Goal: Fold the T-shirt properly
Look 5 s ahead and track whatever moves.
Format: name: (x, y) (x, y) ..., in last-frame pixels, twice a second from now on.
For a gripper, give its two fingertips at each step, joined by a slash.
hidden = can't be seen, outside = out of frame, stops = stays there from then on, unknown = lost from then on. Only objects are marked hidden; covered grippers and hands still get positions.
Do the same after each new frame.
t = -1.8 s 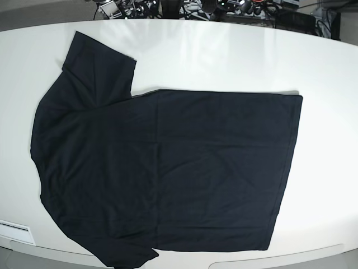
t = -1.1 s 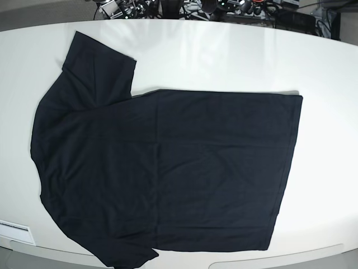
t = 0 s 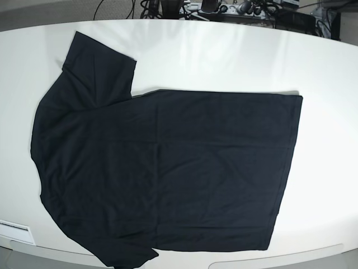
black T-shirt: (155, 162) (155, 162) (155, 162) (155, 162) (155, 162) (155, 162) (155, 162) (154, 163) (153, 154) (149, 134) (142, 110)
robot's left gripper: outside outside outside (276, 36)/(276, 36) (294, 76)/(294, 75) (299, 92)/(298, 74) (278, 104)/(279, 90) (278, 97)/(278, 96) (277, 98)/(277, 97) (281, 70)/(281, 69) (281, 34)/(281, 33)
robot's right gripper: outside outside outside (64, 6)/(63, 6) (82, 62)/(81, 63) (99, 51)/(98, 51) (105, 46)/(104, 47) (114, 41)/(97, 55) (96, 68)/(95, 69) (66, 48)/(64, 50) (56, 2)/(54, 3)

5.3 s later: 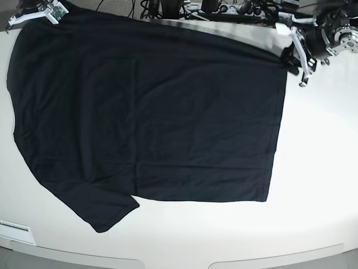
black T-shirt: (139, 110) (140, 130) (140, 132) (140, 132) (140, 133) (139, 133) (139, 133) (138, 134) (142, 115) (143, 93) (144, 90)
robot's left gripper: (280, 55)/(280, 54) (275, 99)/(275, 98) (265, 98)/(265, 97) (264, 105)/(264, 103) (269, 121)/(269, 120) (285, 142)/(283, 139) (271, 140)/(271, 140) (244, 121)/(244, 121) (250, 82)/(250, 82) (257, 55)/(257, 55) (260, 63)/(259, 63)
robot's right gripper: (45, 19)/(43, 21) (53, 85)/(52, 86) (59, 100)/(57, 102) (65, 116)/(63, 118) (63, 119)/(61, 121) (40, 135)/(34, 138) (52, 118)/(51, 118) (62, 87)/(61, 88) (60, 71)/(59, 71) (61, 43)/(60, 43) (44, 51)/(43, 52)

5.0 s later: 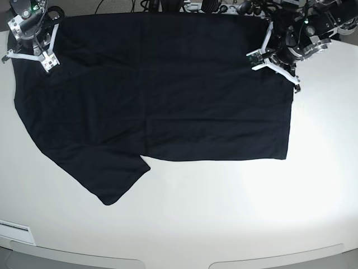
black T-shirt: (144, 90) (145, 90) (145, 90) (145, 90) (146, 90) (146, 90) (146, 90) (149, 93) (153, 95) (150, 82) (149, 70)
robot's left gripper: (260, 63)/(259, 63) (287, 135)/(287, 134) (322, 170)/(322, 170) (289, 152)/(280, 155) (258, 141)/(258, 141) (260, 140)/(260, 140) (261, 141)/(260, 141) (263, 150)/(263, 150) (264, 163)/(264, 163) (269, 142)/(269, 142) (275, 102)/(274, 101)
robot's right gripper: (44, 51)/(43, 52) (36, 75)/(33, 77) (36, 77)/(32, 78) (36, 79)/(33, 81) (43, 130)/(34, 133) (44, 184)/(34, 182) (68, 168)/(61, 163) (75, 174)/(75, 174) (58, 165)/(57, 165) (47, 131)/(46, 132) (48, 112)/(47, 113)

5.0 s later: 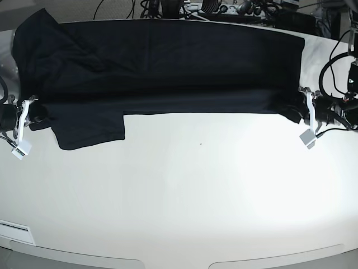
black T-shirt: (149, 71) (149, 67) (149, 67) (150, 67) (152, 67) (155, 67) (155, 67) (155, 67) (155, 68) (152, 70) (130, 80)
robot's left gripper: (275, 105)/(274, 104) (277, 95)/(270, 85) (276, 97)/(269, 88) (276, 98)/(269, 88) (276, 100)/(269, 90) (276, 100)/(269, 91) (286, 104)/(279, 94) (300, 125)/(292, 116) (307, 127)/(299, 117) (303, 132)/(294, 123) (304, 132)/(295, 123)
robot's right gripper: (47, 114)/(46, 115) (56, 124)/(49, 131) (70, 137)/(56, 139) (89, 138)/(88, 138) (94, 116)/(93, 117) (103, 47)/(103, 49) (87, 29)/(86, 30) (67, 45)/(62, 55) (82, 59)/(80, 65) (84, 80)/(83, 81) (56, 106)/(55, 106)

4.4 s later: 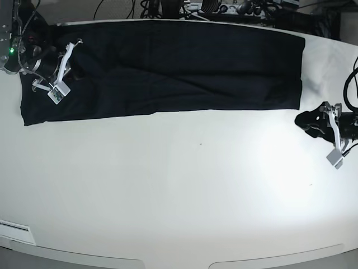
black T-shirt: (155, 68) (133, 79) (111, 89) (101, 87) stops
robot's left gripper: (303, 132)/(294, 123) (304, 132)/(295, 123) (305, 127)/(295, 119) (293, 126)/(284, 118) (287, 121)/(278, 117) (243, 109)/(234, 108) (256, 89)/(238, 85) (271, 86)/(255, 89) (249, 77)/(232, 81) (246, 91)/(230, 95) (216, 81)/(201, 82)
robot's right gripper: (85, 77)/(84, 77) (59, 108)/(58, 108) (41, 101)/(41, 101) (17, 117)/(16, 116) outside outside outside outside outside outside outside

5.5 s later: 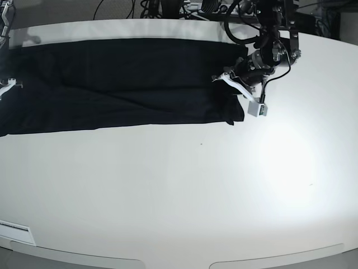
black T-shirt: (102, 86) (125, 94) (133, 98) (116, 100) (100, 102) (97, 101) (100, 101) (102, 102) (111, 104) (141, 112) (145, 113)
robot's left gripper: (220, 93)/(218, 93) (264, 98)/(263, 98) (232, 92)/(231, 91) (191, 108)/(190, 107) (153, 116)/(152, 115) (134, 112)/(124, 98) (150, 123)/(150, 123) (163, 112)/(163, 112) (185, 114)/(184, 114) (214, 122)/(214, 122) (218, 122)/(218, 122)
robot's right gripper: outside (58, 106)/(58, 107) (66, 107)/(65, 108) (67, 107)/(67, 107) (68, 106)/(67, 107) (71, 105)/(68, 106) (71, 104)/(67, 105) (72, 106)/(67, 107) (33, 153)/(25, 153) (42, 119)/(35, 117) (83, 116)/(78, 116)

